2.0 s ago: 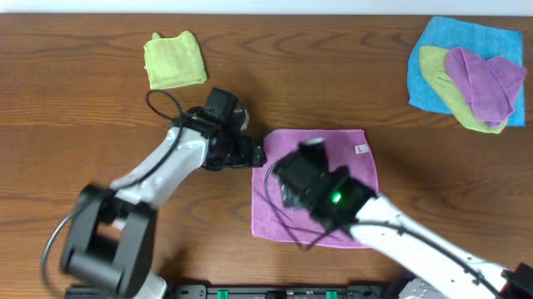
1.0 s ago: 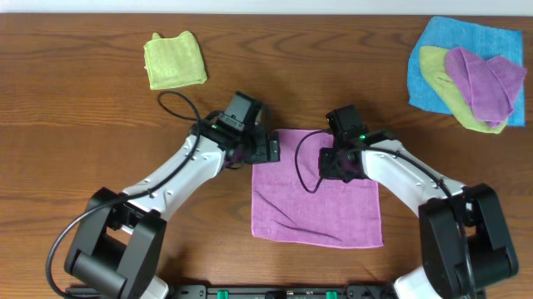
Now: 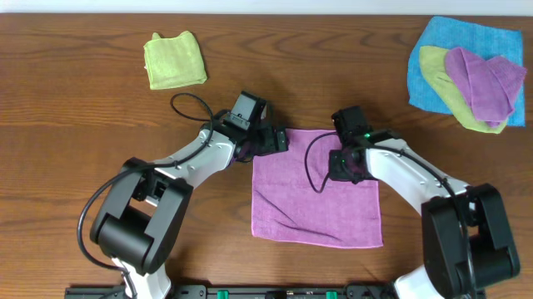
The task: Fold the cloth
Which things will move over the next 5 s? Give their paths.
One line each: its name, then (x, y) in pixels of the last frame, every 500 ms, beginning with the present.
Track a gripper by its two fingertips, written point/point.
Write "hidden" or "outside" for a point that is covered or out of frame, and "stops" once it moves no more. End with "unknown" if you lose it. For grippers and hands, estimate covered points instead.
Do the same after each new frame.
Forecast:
robot's left gripper: (258, 148)/(290, 139) (261, 144)/(289, 129) (270, 136)/(278, 131) (269, 131)/(269, 130) (269, 130)/(270, 129) (255, 117)/(281, 98) (252, 122)/(277, 102) (272, 120)/(297, 106) (283, 112)/(292, 105) (275, 112)/(288, 100) (272, 127)/(290, 117)

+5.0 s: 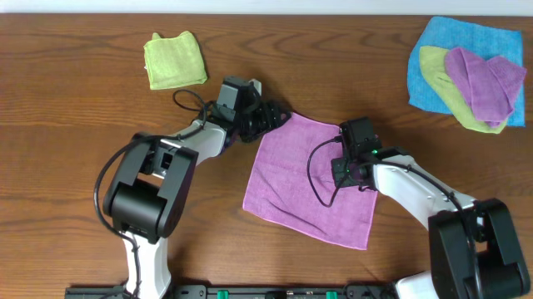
purple cloth with white tag: (313, 180) (313, 180) (312, 178) (310, 177) (311, 179) (315, 182) (308, 187) (305, 189) (305, 189) (306, 187) (311, 182)
robot's left gripper: (272, 127)/(290, 117) (279, 129)/(281, 128) (275, 114)/(279, 111) (276, 111)/(285, 103) (270, 123)/(284, 115) (226, 127)/(239, 116) (232, 121)/(247, 113) (249, 158)/(268, 154) (264, 169)/(285, 168) stops
robot's right gripper: (346, 175)/(346, 175) (345, 175)/(345, 175) (345, 175)/(345, 175) (341, 177)/(341, 177) (348, 179)/(348, 179) (351, 177)/(351, 177) (336, 185)/(358, 182) (346, 179)/(366, 178) (368, 173)/(383, 175) (364, 165)/(367, 165) (366, 145)/(366, 145)

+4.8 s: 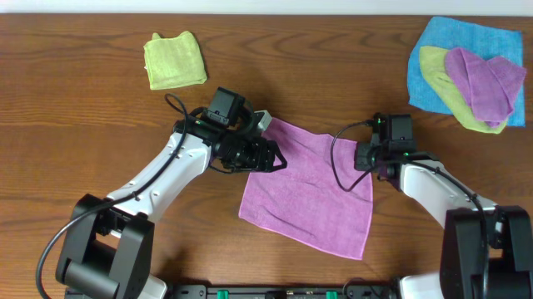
purple cloth with white tag: (307, 186) (317, 176) (321, 171) (324, 166) stops
robot's left gripper: (265, 166)/(287, 165) (264, 166)/(286, 164) (264, 165)/(285, 164) (261, 168)/(281, 167) (253, 210)/(274, 214) (259, 215)/(281, 218) (266, 221)/(290, 222) (269, 223)/(295, 222) (268, 221)/(294, 219) stops
robot's right gripper: (365, 153)/(365, 153) (372, 129)/(372, 129) (366, 110)/(387, 111) (376, 120)/(417, 123) (359, 184)/(398, 189) (365, 198)/(397, 206) (368, 197)/(399, 206) (371, 208)/(398, 218) (372, 197)/(396, 209) (368, 202)/(383, 214) (368, 209)/(382, 228)

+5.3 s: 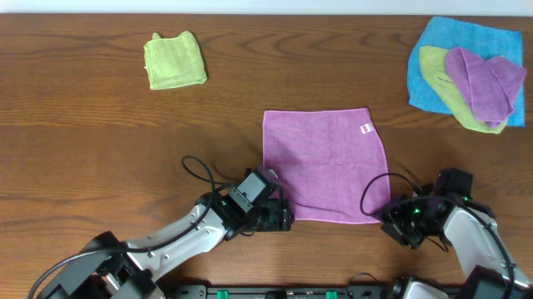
purple cloth with white tag: (324, 166) (324, 166) (324, 165) (325, 164) (325, 165) (327, 166) (327, 167) (327, 169) (328, 168) (328, 161) (325, 151)
robot's left gripper: (266, 220)/(293, 218) (265, 223)/(290, 220) (262, 209)/(285, 205) (283, 215)/(289, 213) (286, 217)/(287, 217) (281, 210)/(282, 210) (286, 211)/(287, 210) (288, 220)/(288, 219) (300, 212)/(301, 212) (284, 192)/(284, 192) (279, 176)/(279, 176)
robot's right gripper: (374, 216)/(382, 227) (378, 218)/(384, 225) (384, 214)/(388, 220) (384, 215)/(388, 220) (388, 218)/(388, 218) (392, 220)/(392, 220) (375, 213)/(375, 213) (383, 210)/(383, 210) (387, 211)/(387, 211) (392, 196)/(392, 196) (390, 168)/(390, 168)

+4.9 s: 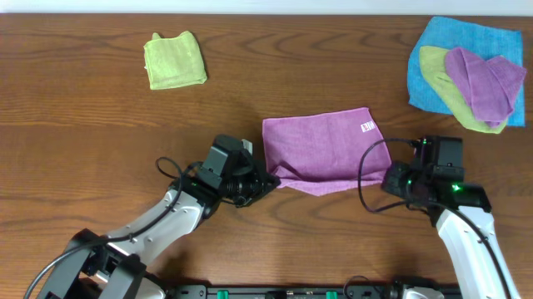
purple cloth with white tag: (326, 152) (322, 147) (321, 143) (321, 140) (321, 139) (320, 139) (319, 139) (319, 139) (311, 139) (291, 140) (287, 138)
robot's left gripper: (279, 182)/(280, 181) (277, 163)/(278, 162) (264, 152)/(264, 152) (261, 144)/(261, 144) (265, 136)/(266, 135) (255, 143)/(275, 121) (276, 149)/(293, 125) (290, 130)/(312, 111) (275, 147)/(304, 132) (249, 143)/(277, 127) (251, 124)/(278, 108)
robot's right gripper: (391, 175)/(391, 175) (371, 152)/(371, 152) (375, 140)/(375, 140) (371, 134)/(371, 134) (372, 130)/(373, 130) (358, 125)/(395, 134) (362, 139)/(400, 144) (365, 134)/(402, 140) (364, 135)/(400, 140) (357, 136)/(392, 140) (337, 129)/(370, 129)

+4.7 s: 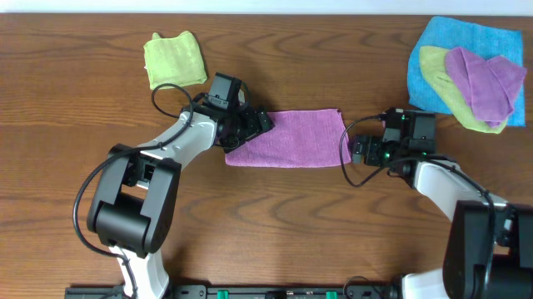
purple cloth with white tag: (287, 138) (287, 138) (287, 138) (286, 137) (286, 137) (281, 137) (277, 136) (267, 135) (263, 135) (260, 136) (258, 137)
robot's left gripper: (246, 140)/(273, 124) (247, 110)/(275, 92) (214, 96)/(244, 77) (175, 115)/(215, 105) (170, 114)/(211, 105) stops
robot's right gripper: (349, 144)/(382, 147) (333, 132)/(366, 132) (332, 139)/(361, 139) (322, 145)/(339, 143) (334, 139)/(334, 139) (327, 130)/(327, 130) (303, 140)/(303, 140) (281, 133)/(281, 133) (270, 140)/(270, 140) (257, 141)/(257, 141) (246, 144)/(246, 144)

